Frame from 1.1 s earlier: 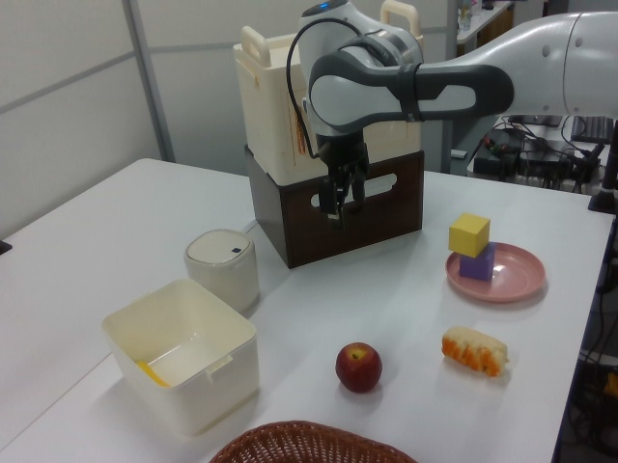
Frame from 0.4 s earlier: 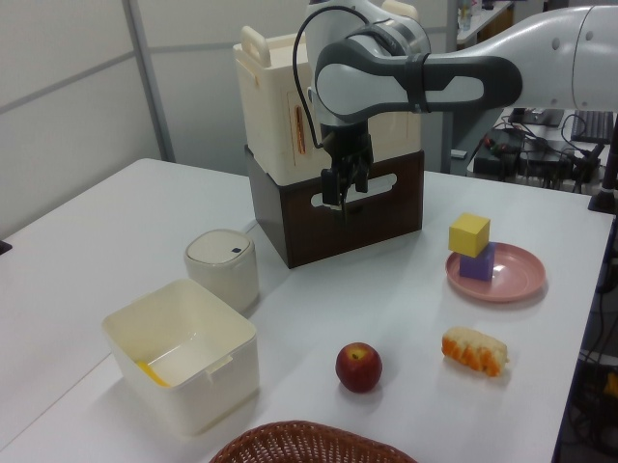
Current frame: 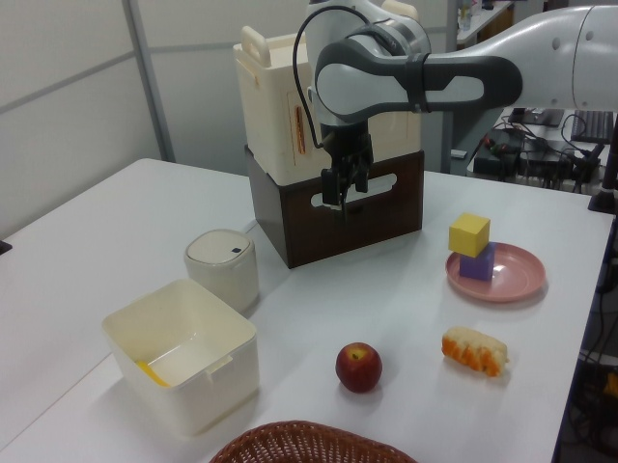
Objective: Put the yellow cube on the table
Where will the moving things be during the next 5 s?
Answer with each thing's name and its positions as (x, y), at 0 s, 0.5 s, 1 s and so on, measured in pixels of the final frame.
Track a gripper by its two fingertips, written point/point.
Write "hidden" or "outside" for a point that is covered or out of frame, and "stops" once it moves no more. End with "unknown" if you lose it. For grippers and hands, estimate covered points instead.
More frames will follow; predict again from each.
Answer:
yellow cube: (469, 234) (469, 234) (469, 234) (469, 234) (469, 234) (469, 234) (469, 234) (469, 234) (469, 234) (462, 231) (449, 226)
gripper: (362, 192)/(342, 218) (363, 194)/(343, 220) (370, 202)/(350, 227) (373, 220)/(355, 246) (379, 222)/(361, 249) (408, 197)/(388, 220) (456, 180)/(436, 200) (477, 200)/(457, 220) (477, 208)/(459, 229) (476, 220)/(466, 234) (456, 213)/(448, 226)

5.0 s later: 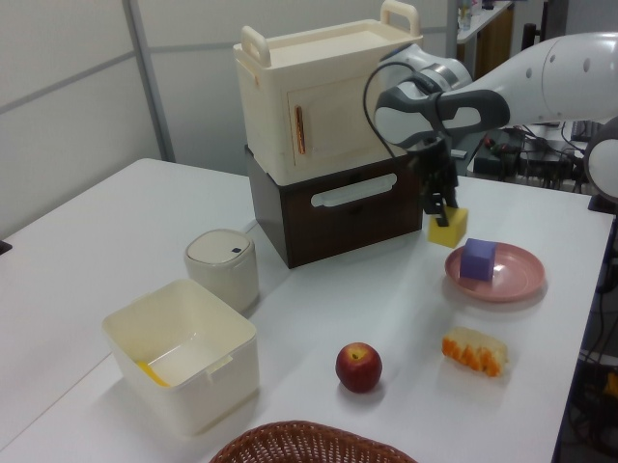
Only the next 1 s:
yellow cube: (448, 226) (398, 247) (359, 290)
gripper: (454, 212)/(445, 225) (406, 230)/(396, 242) (387, 219)/(367, 242)

